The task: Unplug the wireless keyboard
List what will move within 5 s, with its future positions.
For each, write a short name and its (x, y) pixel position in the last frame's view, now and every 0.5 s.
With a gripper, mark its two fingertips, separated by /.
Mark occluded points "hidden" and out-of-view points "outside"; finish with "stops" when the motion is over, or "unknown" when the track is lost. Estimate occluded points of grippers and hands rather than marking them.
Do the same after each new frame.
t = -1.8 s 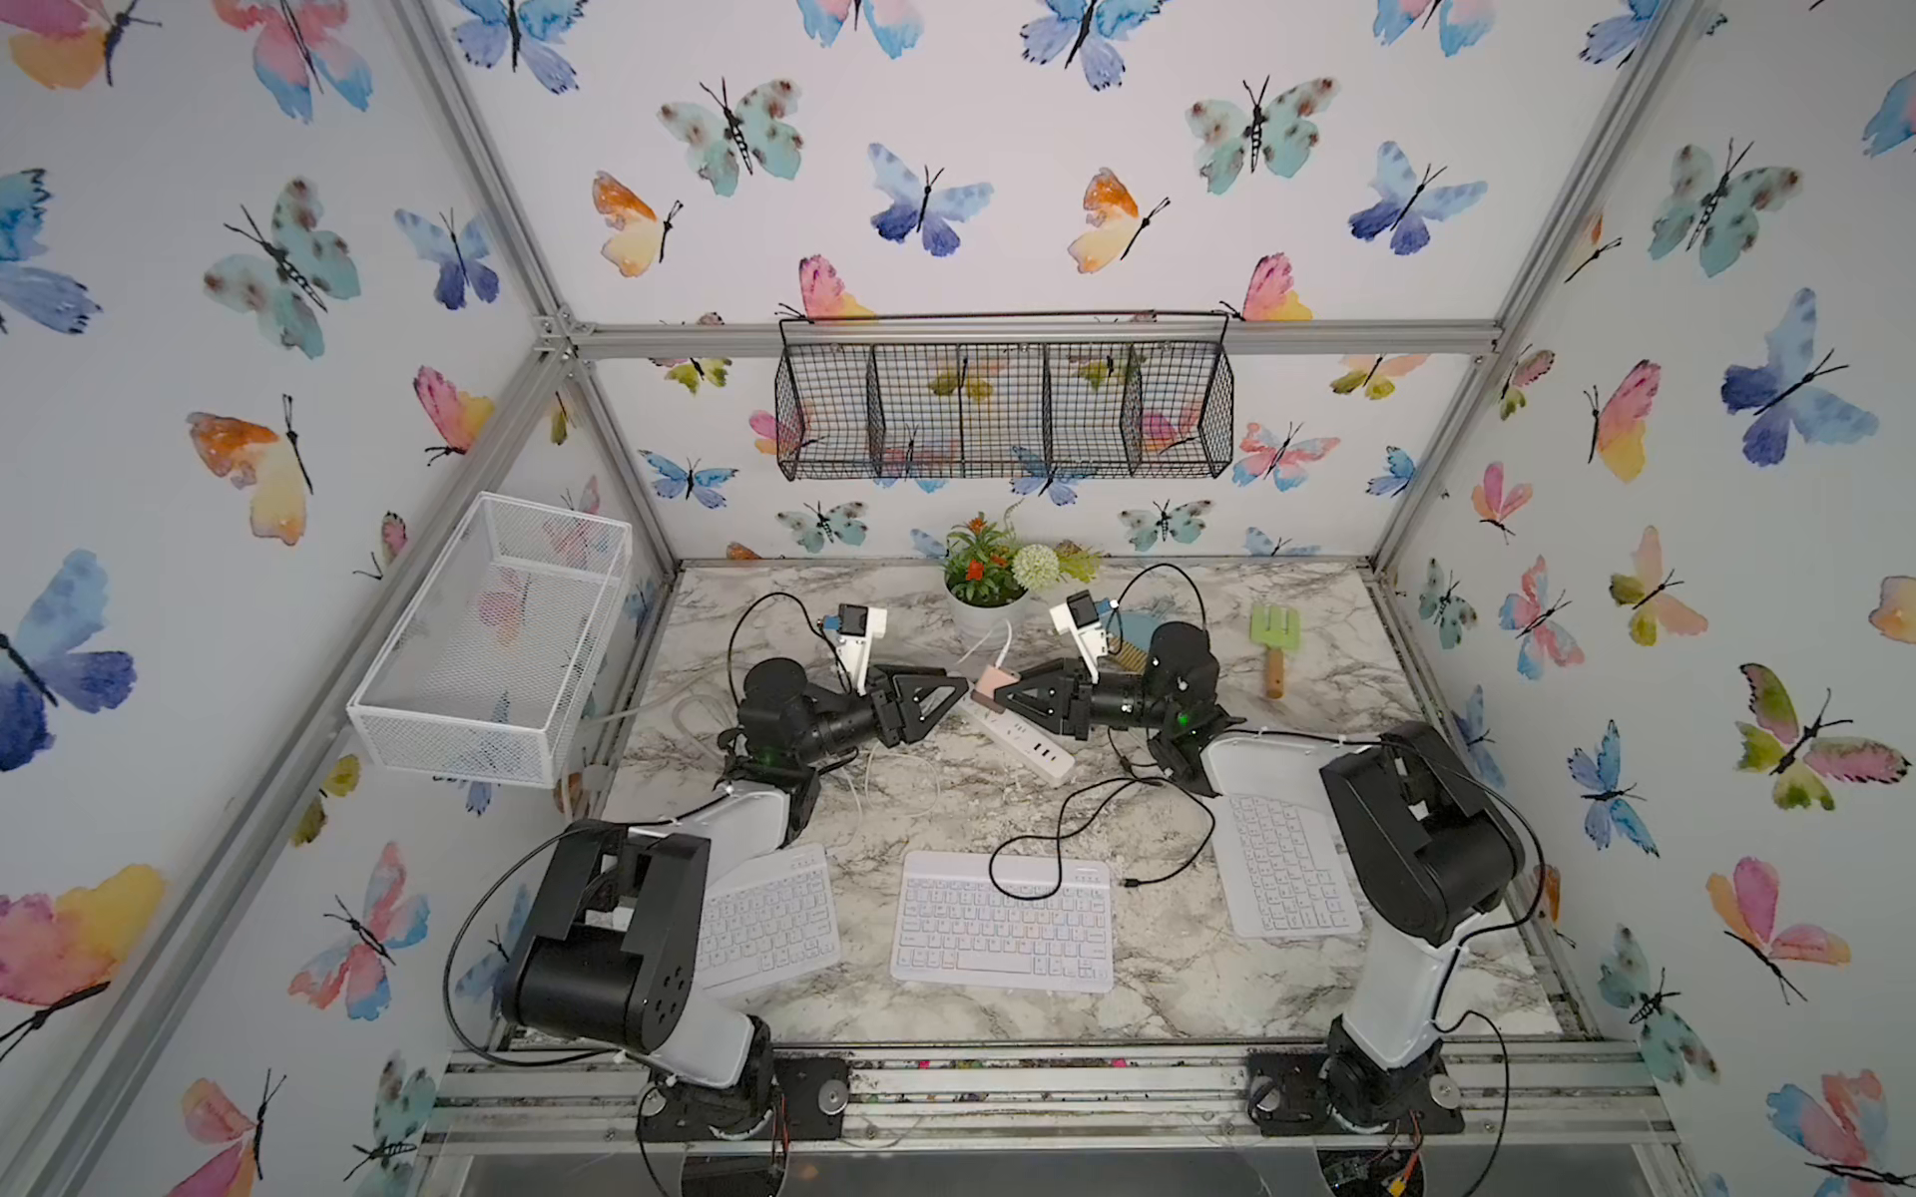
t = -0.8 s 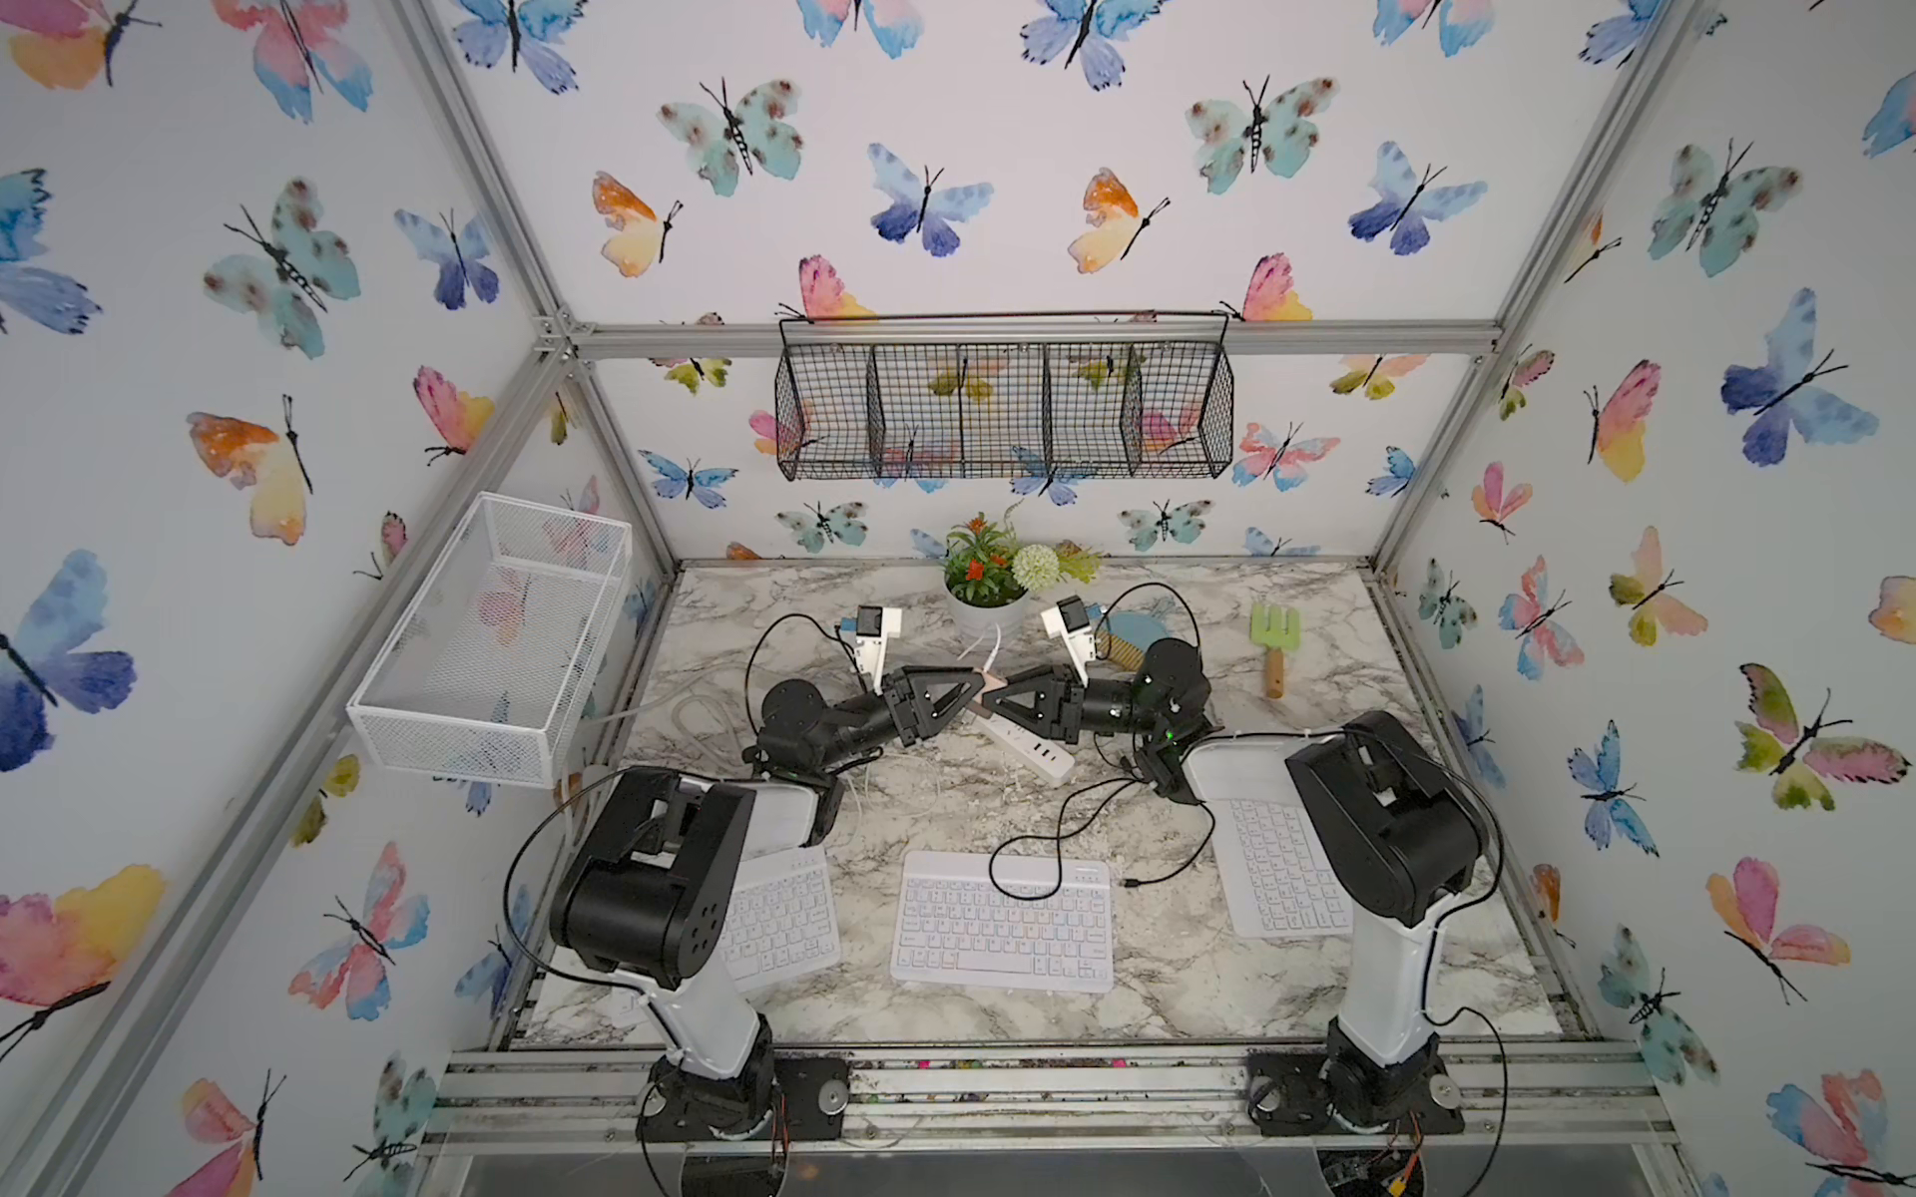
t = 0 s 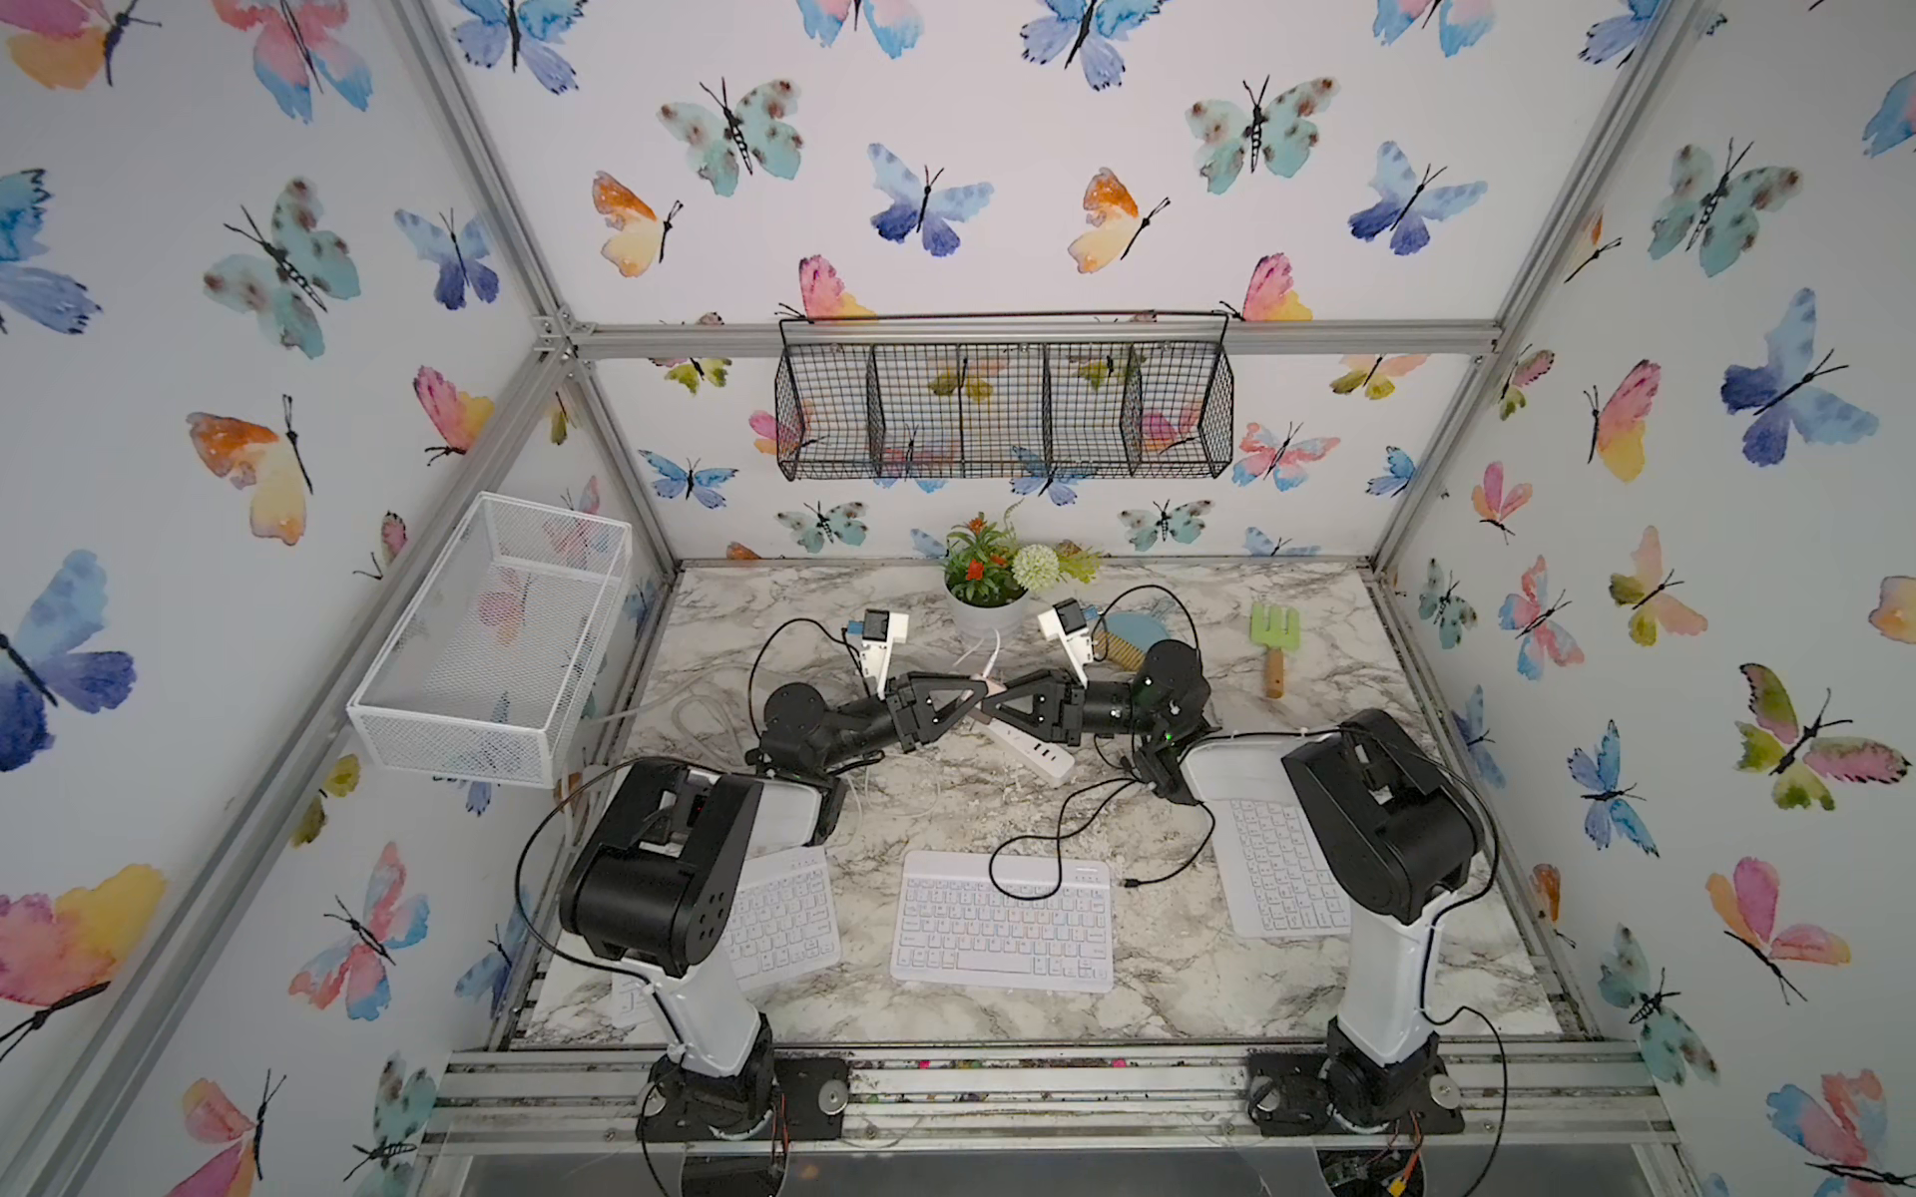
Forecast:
robot's left gripper: (982, 681)/(985, 685) (973, 679)/(976, 682) (990, 700)/(1001, 706) (979, 705)/(995, 711) (970, 705)/(987, 711) (966, 708)/(983, 713) (966, 711)/(984, 717) (958, 730)/(976, 737) (964, 727)/(982, 734) (960, 737)/(978, 743) (958, 747)/(975, 752)
robot's right gripper: (982, 707)/(981, 701) (991, 728)/(989, 710) (991, 667)/(997, 665) (979, 686)/(987, 692) (978, 690)/(983, 695) (973, 694)/(979, 700) (971, 696)/(972, 697) (971, 712)/(972, 714) (976, 704)/(977, 706) (979, 718)/(980, 720) (995, 679)/(996, 681)

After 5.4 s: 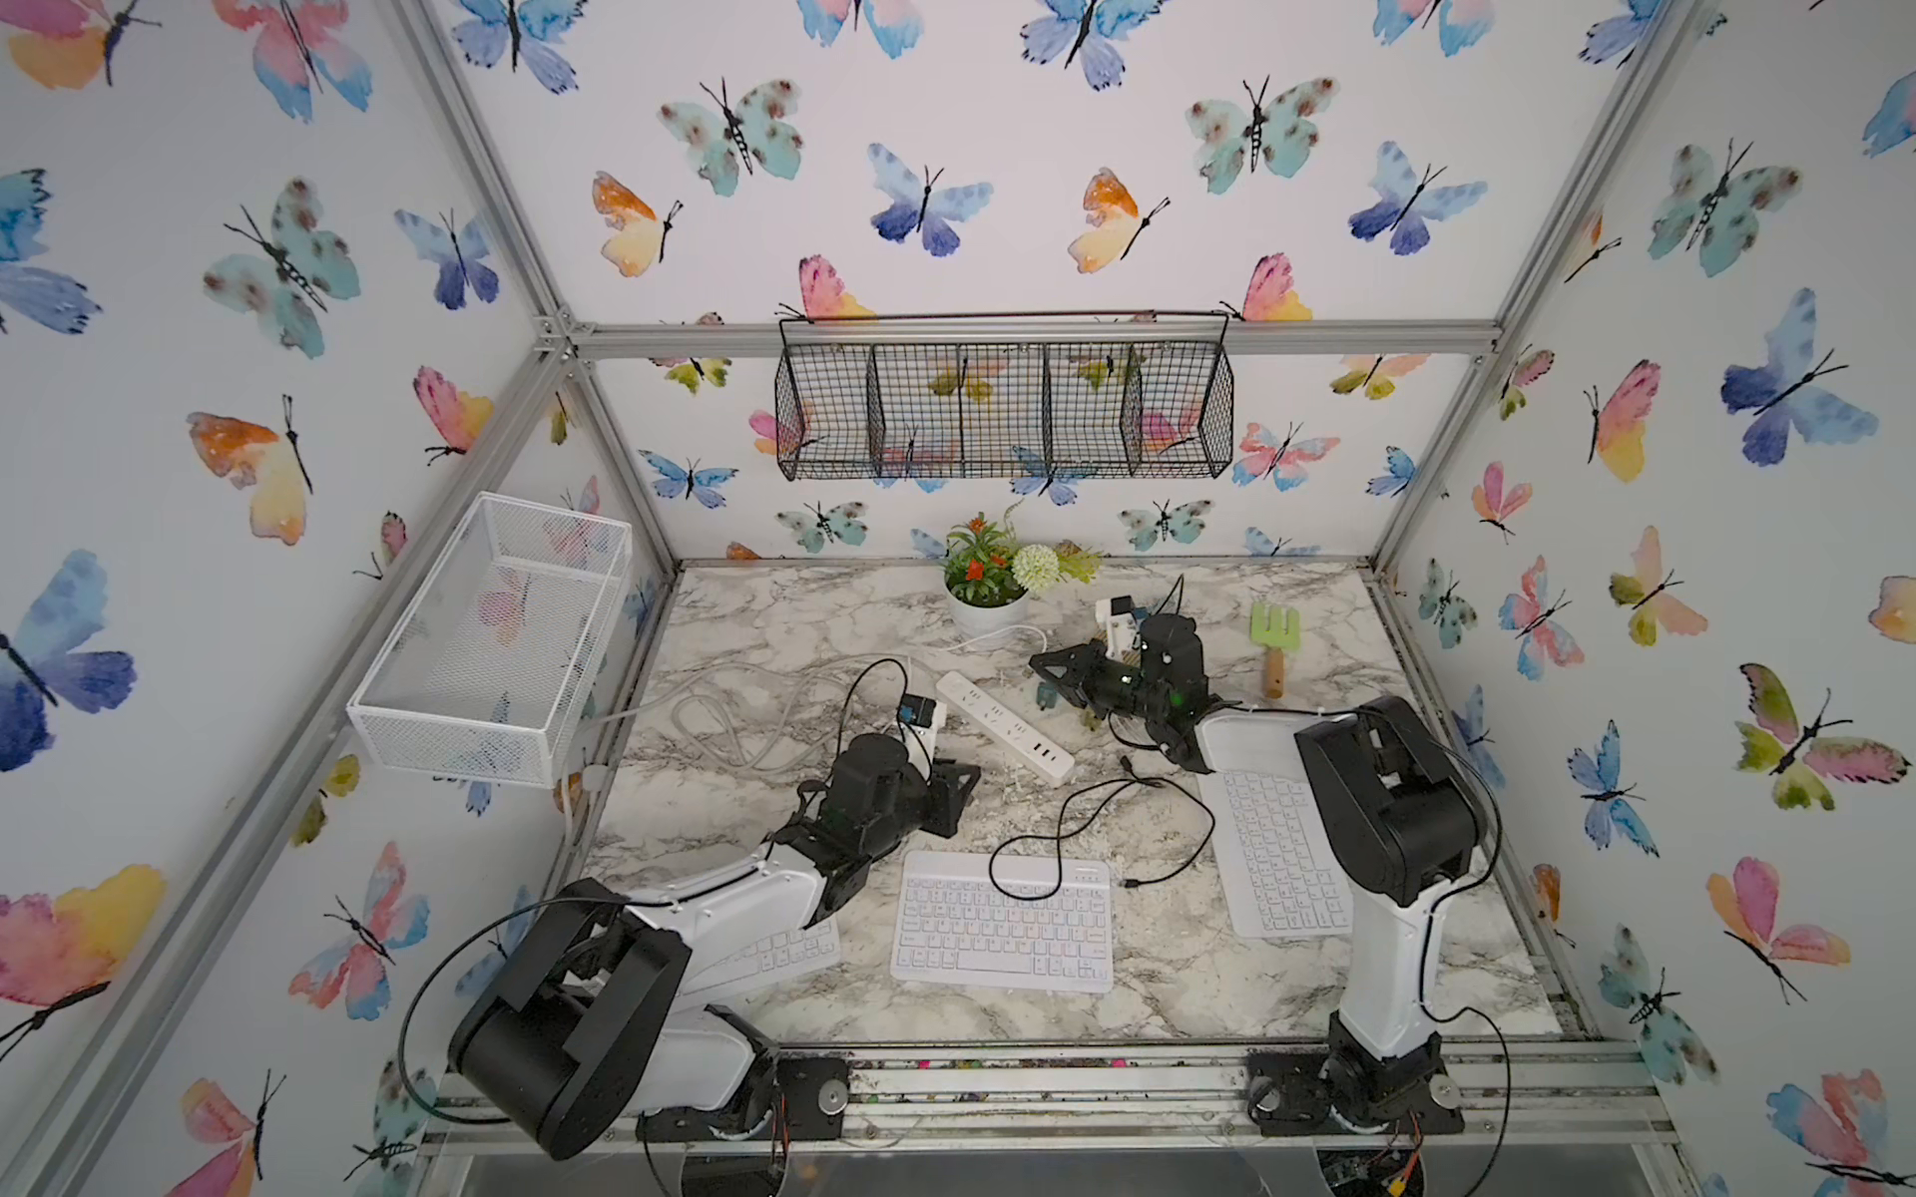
robot's left gripper: (959, 766)/(976, 771) (905, 726)/(921, 723) (870, 711)/(885, 705) (882, 684)/(896, 677) (898, 681)/(910, 673) (898, 702)/(917, 691) (888, 703)/(924, 684) (834, 691)/(876, 669) (769, 851)/(812, 817) (757, 901)/(796, 862) (758, 928)/(794, 886)
robot's right gripper: (1029, 660)/(1030, 662) (999, 671)/(1002, 672) (977, 740)/(979, 740) (981, 764)/(984, 762) (979, 780)/(982, 778) (979, 780)/(987, 775) (975, 776)/(991, 766) (954, 773)/(964, 759) (902, 835)/(901, 809) (851, 875)/(845, 852) (832, 870)/(826, 845)

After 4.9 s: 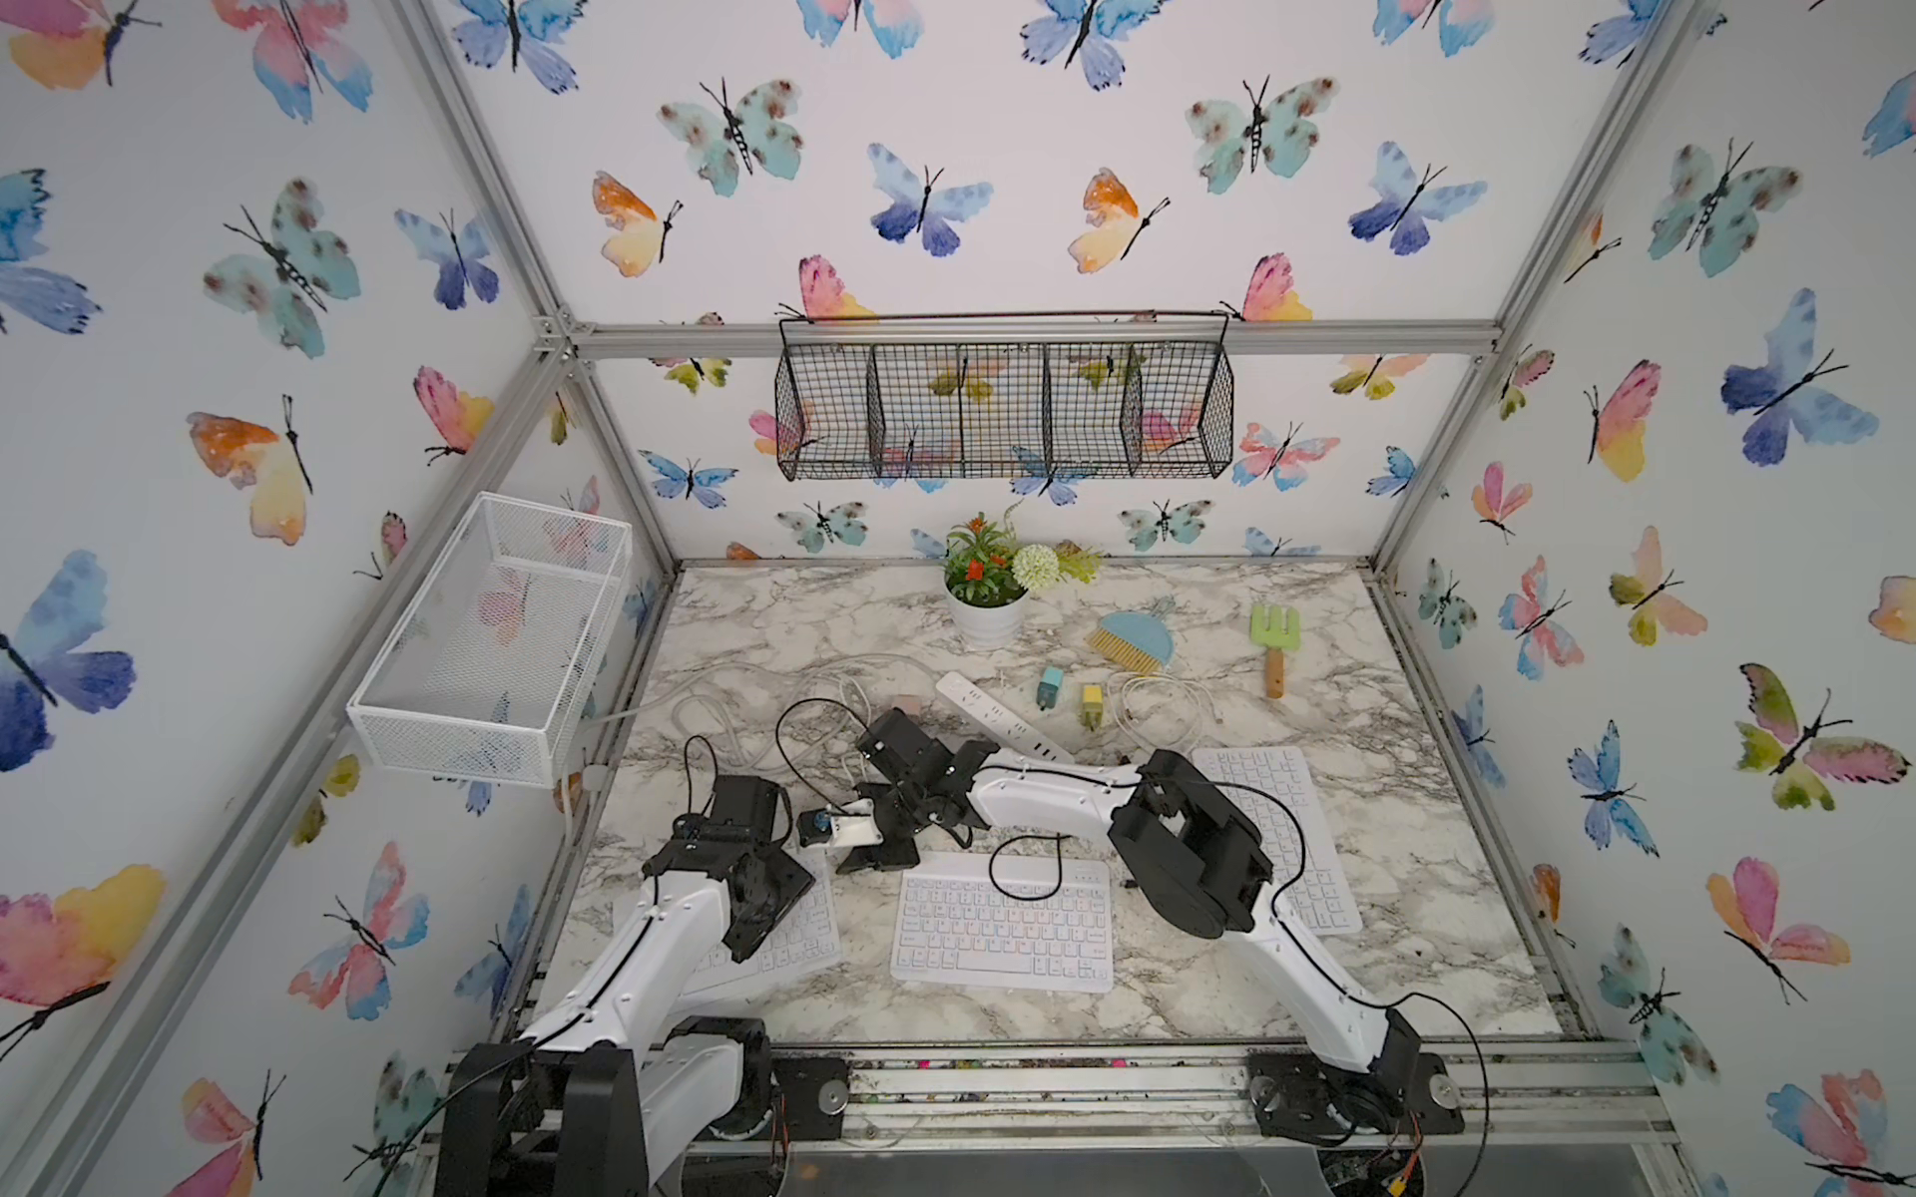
white wireless keyboard: (724, 931) (724, 928) (730, 911) (735, 895) (737, 882) stops
robot's left gripper: (758, 928)/(794, 886) (760, 923)/(795, 882) (763, 914)/(798, 874) (770, 894)/(804, 857) (774, 879)/(807, 843) (778, 871)/(810, 836) (778, 870)/(809, 836) (780, 868)/(810, 835) (781, 865)/(811, 832) (787, 835)/(825, 803) (776, 715)/(838, 691)
robot's right gripper: (833, 872)/(828, 846) (824, 853)/(822, 840) (836, 850)/(836, 843) (856, 845)/(856, 826) (846, 830)/(847, 820) (854, 832)/(854, 825) (855, 833)/(857, 827) (882, 827)/(882, 821) (894, 840)/(896, 824) (867, 797)/(876, 763) (1083, 682)/(1127, 657)

